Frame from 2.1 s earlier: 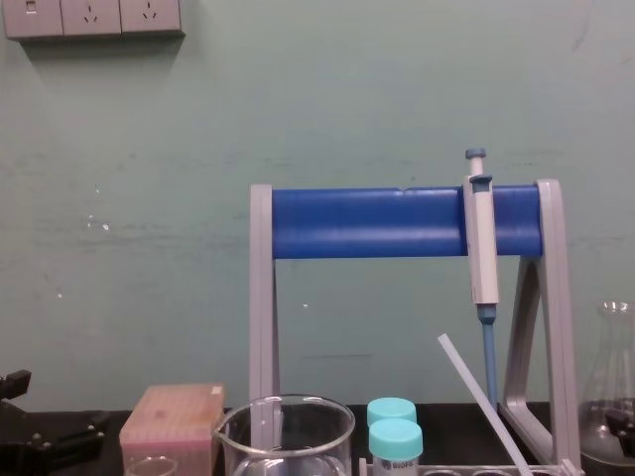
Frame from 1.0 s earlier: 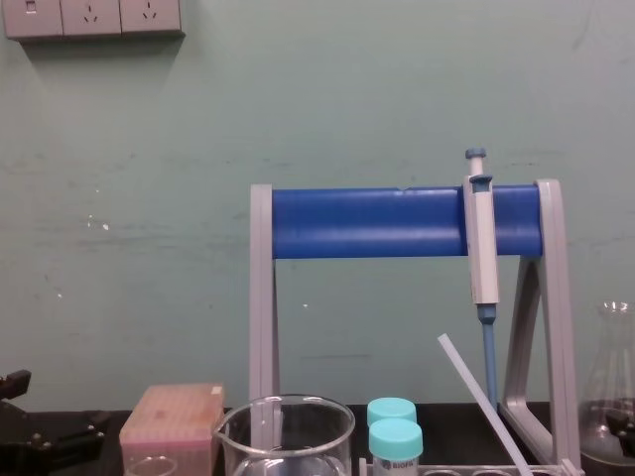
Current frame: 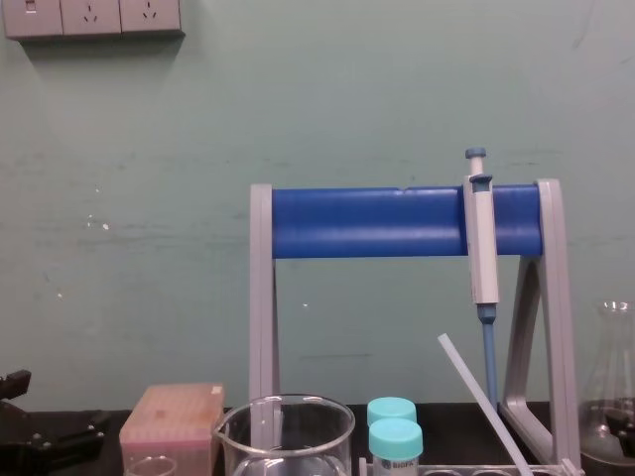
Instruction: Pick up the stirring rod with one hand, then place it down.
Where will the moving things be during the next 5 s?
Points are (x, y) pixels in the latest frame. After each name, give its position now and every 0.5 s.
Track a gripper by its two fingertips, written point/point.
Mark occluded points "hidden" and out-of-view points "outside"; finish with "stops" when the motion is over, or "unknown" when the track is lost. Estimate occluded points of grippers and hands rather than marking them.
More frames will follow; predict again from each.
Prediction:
white translucent stirring rod: (509, 446) (509, 446) (509, 446) (509, 446) (509, 446) (509, 446) (510, 446) (516, 443) (525, 355) (534, 266) (546, 226)
right black gripper: (609, 420)/(633, 379) (577, 378)/(631, 331) (517, 354)/(573, 306) (456, 372)/(505, 333) (445, 399)/(489, 367) (447, 399)/(486, 372) (452, 398)/(483, 377) (467, 390)/(479, 384) (486, 293)/(498, 287) (505, 196)/(517, 191) (521, 151)/(533, 146)

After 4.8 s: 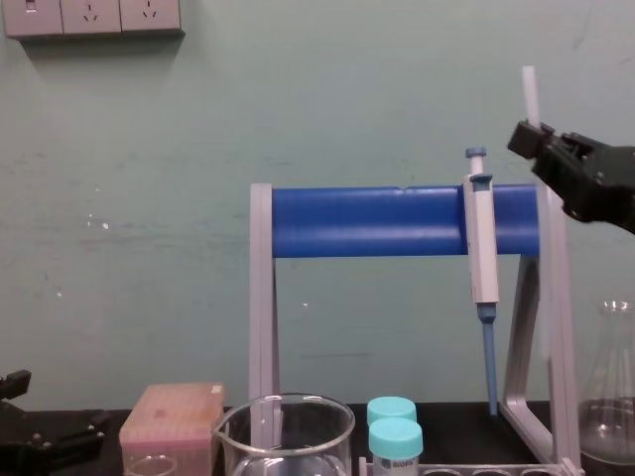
white translucent stirring rod: (540, 213) (554, 246) (569, 279) stops
right black gripper: (516, 138)/(528, 133) (529, 172)/(541, 167) (543, 205)/(555, 200) (545, 211)/(557, 206) stops

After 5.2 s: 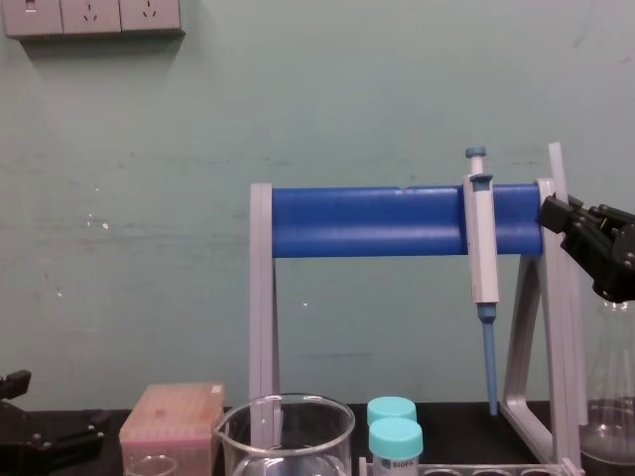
white translucent stirring rod: (570, 284) (566, 284) (546, 298) (534, 333) (527, 368) (520, 404) (514, 420) (511, 433) (509, 442) stops
right black gripper: (545, 210)/(557, 205) (539, 210)/(550, 205) (515, 227)/(527, 222) (501, 264)/(513, 260) (491, 303)/(502, 298) (480, 344)/(492, 338) (473, 361)/(485, 355) (469, 361)/(483, 349) (458, 365)/(484, 341) (461, 341)/(500, 308) (475, 295)/(523, 259)

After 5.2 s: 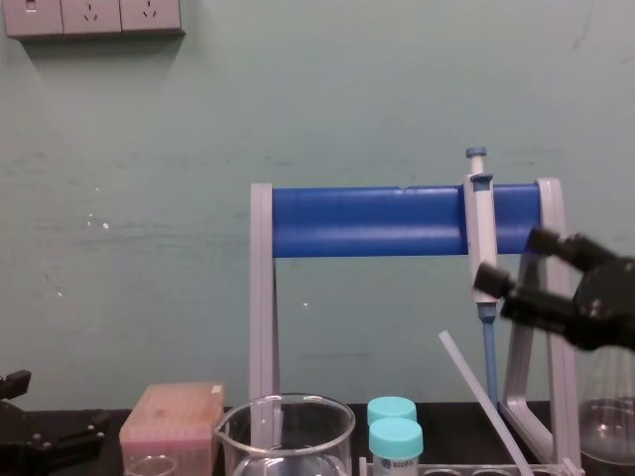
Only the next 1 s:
right black gripper: (480, 277)/(532, 240) (599, 318)/(633, 285) (610, 391)/(633, 351)

